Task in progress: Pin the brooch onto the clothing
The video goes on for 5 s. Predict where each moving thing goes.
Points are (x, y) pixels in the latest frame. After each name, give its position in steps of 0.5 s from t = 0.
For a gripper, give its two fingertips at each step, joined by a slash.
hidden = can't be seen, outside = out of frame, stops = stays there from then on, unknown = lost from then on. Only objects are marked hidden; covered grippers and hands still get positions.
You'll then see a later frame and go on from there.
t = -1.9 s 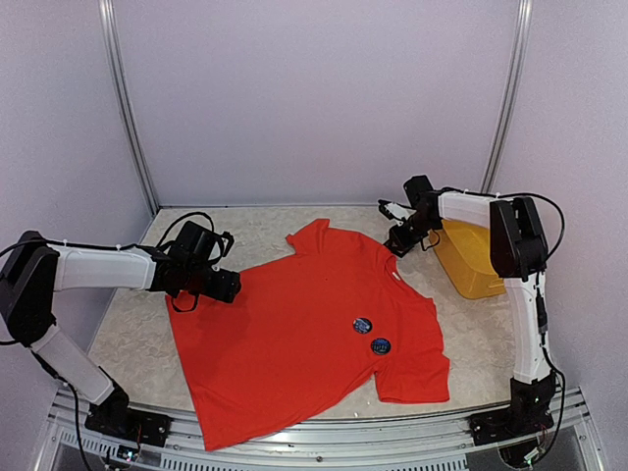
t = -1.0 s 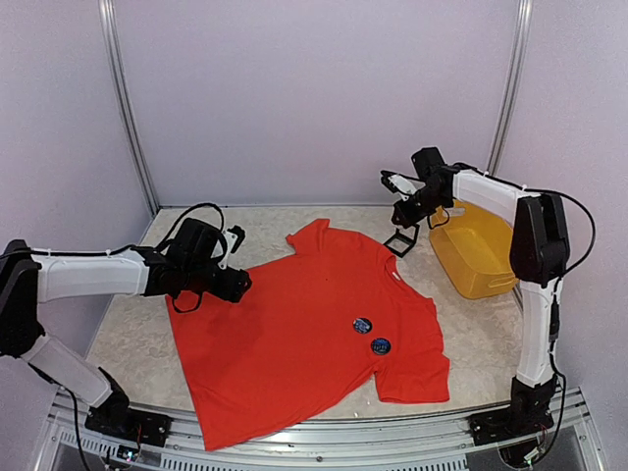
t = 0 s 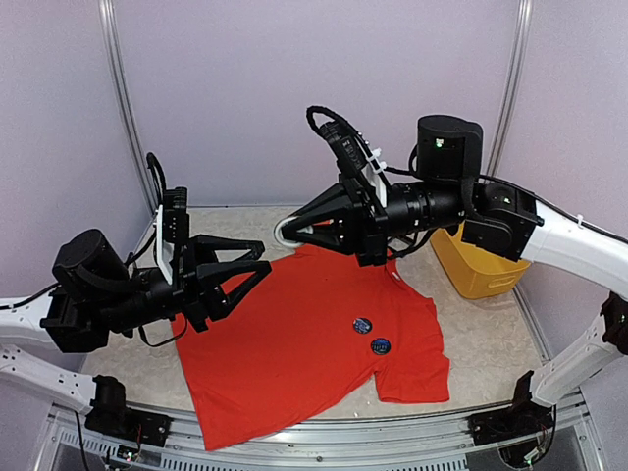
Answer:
round white-backed brooch: (289, 232) (299, 231) (302, 230) (304, 230) (301, 234) (299, 238) (301, 247) (309, 264) (311, 294) (308, 306) (306, 305)
robot's left gripper: (264, 247)/(269, 265) (288, 247)/(293, 258) (305, 242)/(306, 243) (308, 242)/(309, 243) (302, 247)/(302, 247) (296, 247)/(297, 248) (299, 253)/(300, 253) (291, 246)/(312, 288) (294, 277)/(304, 304) (292, 293)/(297, 309) (292, 296)/(295, 304)
robot's right gripper: (283, 231)/(283, 230) (291, 230)/(291, 229) (298, 227)/(298, 225) (298, 229)/(298, 227) (327, 243)/(320, 208) (313, 242)/(310, 227) (306, 231)/(305, 230) (312, 246)/(312, 246) (311, 295)/(311, 294) (306, 299)/(306, 299) (303, 299)/(303, 299)

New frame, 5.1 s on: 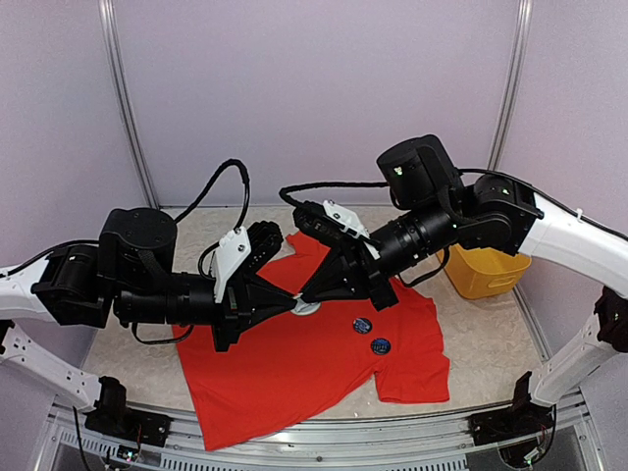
round white-backed brooch: (305, 304) (301, 303) (289, 287) (286, 267) (288, 268) (286, 267) (287, 265) (288, 263) (283, 260) (274, 260) (276, 265)
robot's left gripper: (295, 301)/(295, 302) (299, 302)/(299, 303) (279, 290)/(280, 291) (280, 268)/(280, 269) (282, 271)/(282, 271) (279, 270)/(279, 270) (279, 271)/(280, 272) (282, 271)/(283, 272) (280, 271)/(281, 272) (266, 264)/(266, 264) (271, 270)/(272, 271)
robot's right gripper: (303, 298)/(303, 298) (302, 298)/(302, 298) (319, 288)/(316, 251) (302, 267)/(297, 232) (293, 271)/(289, 245) (289, 276)/(285, 248) (286, 273)/(284, 255) (287, 269)/(285, 252) (285, 272)/(284, 243) (297, 305)/(289, 264) (291, 267)/(290, 255)

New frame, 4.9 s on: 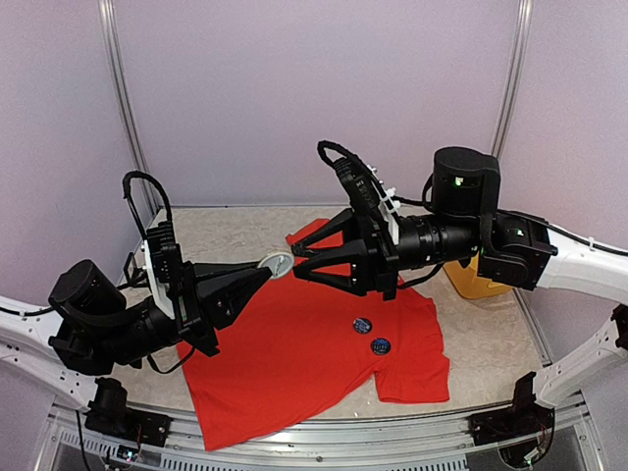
round white-backed brooch: (276, 265) (280, 266) (291, 269) (292, 276) (295, 275) (296, 276) (297, 276) (297, 276) (288, 275) (280, 275) (281, 275)
robot's left gripper: (269, 268)/(269, 269) (271, 267)/(272, 270) (257, 241)/(271, 274) (281, 273)/(282, 277) (285, 280)/(285, 280) (287, 280)/(287, 280) (287, 281)/(287, 281) (289, 282)/(289, 283) (285, 285)/(285, 286) (272, 280)/(272, 281) (274, 281)/(274, 282)
robot's right gripper: (295, 271)/(293, 252) (287, 268)/(287, 267) (305, 268)/(305, 268) (300, 279)/(300, 279) (298, 293)/(297, 260) (297, 293)/(295, 262) (298, 282)/(296, 259) (299, 278)/(297, 266) (297, 288)/(296, 265) (308, 270)/(306, 248) (292, 270)/(292, 266)

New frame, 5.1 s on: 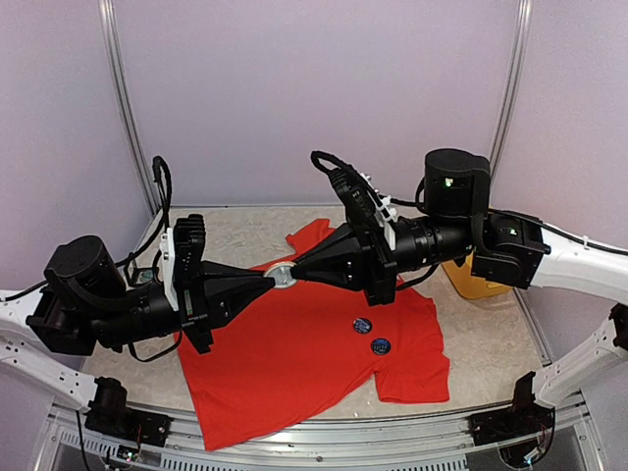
round white-backed brooch: (282, 275) (333, 272) (370, 292) (378, 295) (378, 296) (374, 298) (370, 297) (370, 301) (368, 303) (361, 311) (357, 324)
robot's left gripper: (273, 278)/(273, 279) (223, 270)/(245, 277) (192, 346)/(208, 339) (186, 323)/(206, 315) (216, 336)/(234, 332) (215, 314)/(235, 314) (334, 336)/(346, 352) (332, 343)/(342, 366) (343, 354)/(343, 355) (327, 344)/(333, 358) (330, 356)/(330, 356)
robot's right gripper: (292, 270)/(292, 270) (341, 275)/(341, 275) (381, 295)/(382, 295) (384, 290)/(384, 290) (384, 293)/(384, 293) (379, 298)/(379, 298) (375, 295)/(375, 295) (375, 298)/(375, 298) (371, 302)/(371, 302) (364, 309)/(364, 309) (360, 320)/(360, 320)

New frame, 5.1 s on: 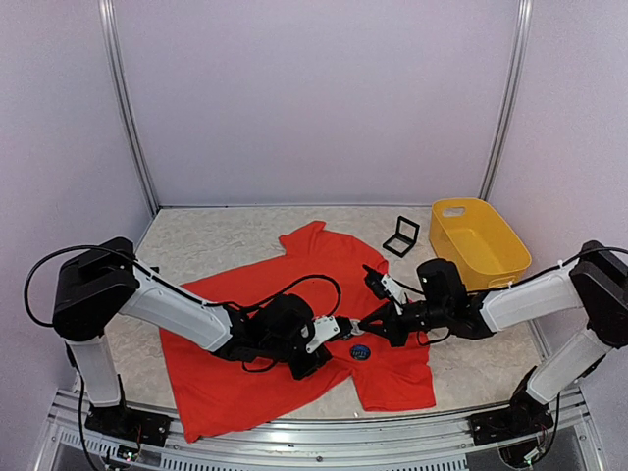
round white-backed brooch: (356, 327) (347, 335) (342, 343) (338, 350) (335, 353) stops
robot's left gripper: (329, 357)/(330, 358) (333, 355)/(333, 355) (333, 354)/(333, 354) (333, 352)/(333, 353) (331, 355)/(331, 355) (323, 341)/(327, 353) (323, 349)/(325, 357) (326, 358)/(326, 359) stops
robot's right gripper: (359, 326)/(359, 326) (351, 335)/(351, 335) (343, 345)/(343, 344) (343, 352)/(343, 352) (341, 354)/(341, 354) (338, 362)/(338, 361) (337, 358)/(337, 358) (337, 358)/(337, 358) (339, 369)/(341, 354) (341, 362)/(341, 360) (338, 363)/(340, 355)

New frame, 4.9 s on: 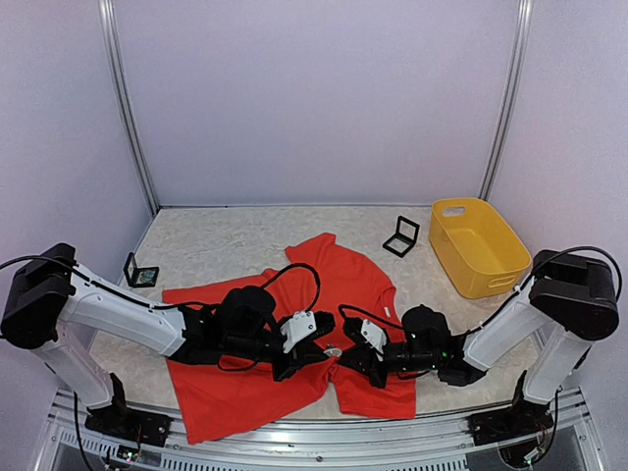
robot's right gripper: (337, 359)/(337, 358) (338, 372)/(340, 353) (333, 359)/(333, 351) (330, 360)/(330, 352) (331, 353)/(331, 347) (339, 346)/(341, 337) (360, 333)/(366, 317) (343, 371)/(342, 346) (329, 369)/(327, 350) (325, 361)/(324, 351) (324, 357)/(324, 348)

